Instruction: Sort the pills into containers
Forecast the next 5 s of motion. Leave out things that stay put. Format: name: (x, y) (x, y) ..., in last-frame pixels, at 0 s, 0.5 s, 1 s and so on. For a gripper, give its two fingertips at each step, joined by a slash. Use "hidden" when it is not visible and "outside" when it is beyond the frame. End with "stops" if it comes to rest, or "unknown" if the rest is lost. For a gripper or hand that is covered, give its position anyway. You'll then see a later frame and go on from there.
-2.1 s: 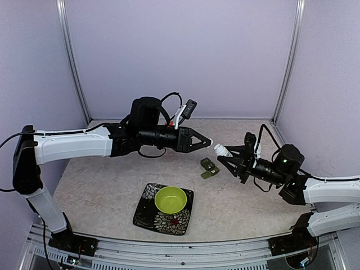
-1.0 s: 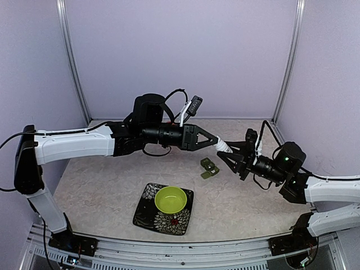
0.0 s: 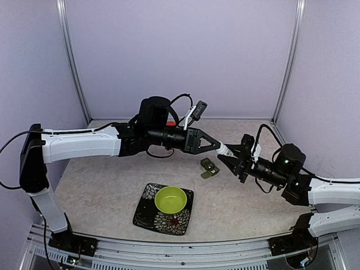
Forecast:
white pill bottle: (226, 152) (224, 151) (223, 155) (222, 157) (223, 149) (221, 144) (216, 145) (210, 150) (211, 146) (212, 140) (208, 142)
white bottle cap: (219, 146) (218, 146) (217, 151) (217, 153) (218, 143) (216, 139) (212, 140) (206, 145) (207, 141) (207, 135) (203, 136)
robot's left gripper: (218, 146)/(221, 147) (218, 145)/(220, 147) (221, 146)/(221, 153) (212, 145)/(211, 164) (210, 132)/(214, 140) (212, 136)/(220, 138) (216, 135)/(224, 137) (216, 138)/(226, 141) (214, 135)/(225, 138) (211, 131)/(222, 132) (209, 131)/(220, 132)
robot's right gripper: (218, 155)/(222, 148) (217, 156)/(220, 149) (220, 161)/(221, 154) (220, 164)/(219, 157) (219, 150)/(221, 145) (217, 147)/(220, 141) (213, 146)/(217, 141) (201, 153)/(205, 148) (206, 148)/(210, 143) (208, 145)/(213, 139) (199, 147)/(203, 141)

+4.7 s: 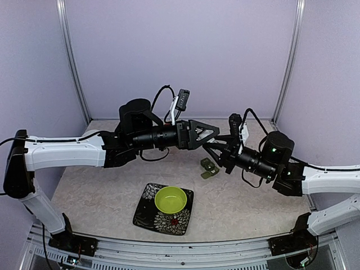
white pill bottle: (210, 140) (206, 143) (208, 144) (211, 144) (213, 144) (213, 144) (213, 142) (211, 145) (170, 143) hidden hidden
robot's left gripper: (210, 130)/(221, 131) (209, 134)/(220, 134) (206, 132)/(213, 130) (207, 137)/(214, 134) (207, 138)/(213, 135) (208, 137)/(212, 136) (210, 135)/(213, 134) (208, 134)/(211, 134) (159, 126)/(164, 126) (128, 138)/(134, 138) (135, 135)/(140, 136)
robot's right gripper: (203, 144)/(208, 139) (199, 149)/(204, 143) (205, 147)/(209, 141) (206, 147)/(211, 141) (207, 147)/(212, 141) (207, 147)/(211, 141) (207, 146)/(211, 140) (201, 159)/(215, 140) (207, 156)/(224, 137) (208, 157)/(225, 139) (208, 161)/(226, 143)

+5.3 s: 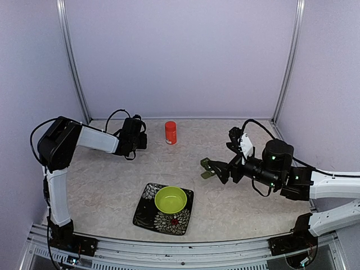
green pill organizer: (209, 168) (209, 168) (209, 168) (209, 168) (209, 168) (209, 168) (209, 168) (209, 168) (209, 168) (205, 169) (200, 170)
robot's left gripper: (137, 137)/(143, 138) (135, 137)/(147, 138) (142, 127)/(162, 128) (145, 140)/(166, 142) (147, 141)/(168, 144) (148, 141)/(169, 145) (150, 143)/(171, 147) (158, 146)/(179, 151) stops
robot's right gripper: (208, 162)/(226, 145) (211, 151)/(231, 140) (204, 158)/(223, 148) (207, 167)/(225, 156) (208, 164)/(226, 154) (208, 165)/(226, 155) (208, 163)/(225, 153) (207, 157)/(222, 151) (204, 167)/(217, 164) (201, 176)/(211, 172) (192, 181)/(201, 178)

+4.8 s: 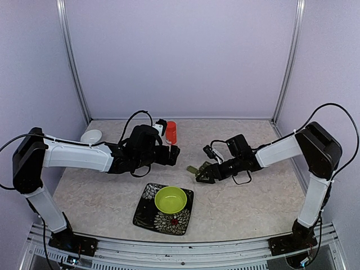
green pill organizer: (201, 170) (199, 169) (199, 169) (200, 169) (200, 169) (198, 170) (198, 170) (198, 170) (194, 167) (191, 166) (190, 167)
robot's left gripper: (159, 146)/(180, 150) (158, 146)/(179, 151) (158, 146)/(179, 151) (156, 143)/(178, 148) (157, 145)/(178, 150) (158, 146)/(179, 151) (159, 146)/(180, 152) (160, 147)/(180, 153) (160, 148)/(180, 153) (160, 145)/(178, 147) (174, 149)/(187, 153)
robot's right gripper: (196, 180)/(205, 177) (189, 178)/(197, 174) (206, 159)/(213, 152) (206, 165)/(212, 156) (204, 172)/(207, 161) (199, 182)/(201, 170) (197, 180)/(199, 170) (199, 178)/(201, 172) (196, 178)/(198, 171) (194, 172)/(195, 162) (192, 182)/(192, 172)

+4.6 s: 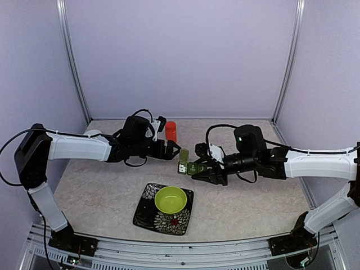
green pill organizer: (190, 167) (190, 168) (191, 169) (195, 164) (199, 158) (199, 158) (198, 159) (197, 163) (195, 165) stops
robot's left gripper: (164, 146)/(181, 149) (177, 149)/(188, 153) (183, 153)/(191, 158) (184, 157)/(191, 161) (189, 158)/(193, 159) (189, 159)/(193, 159) stops
robot's right gripper: (192, 176)/(193, 166) (192, 183)/(192, 173) (192, 177)/(194, 168) (195, 169)/(198, 159) (197, 166)/(200, 157) (198, 165)/(201, 155) (197, 167)/(200, 157) (195, 170)/(198, 160) (195, 172)/(198, 162) (192, 176)/(196, 160) (192, 172)/(196, 159)

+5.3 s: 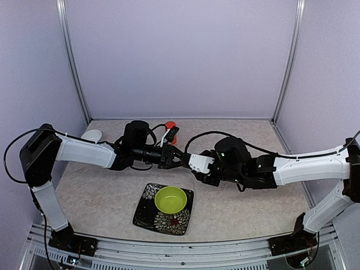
robot's right gripper: (192, 172)/(195, 159) (191, 173)/(194, 163) (191, 173)/(194, 162) (188, 172)/(192, 157) (189, 175)/(194, 155) (188, 170)/(193, 151) (189, 166)/(191, 156) (188, 170)/(190, 160) (185, 176)/(189, 159) (190, 171)/(195, 154) (194, 165)/(201, 146)

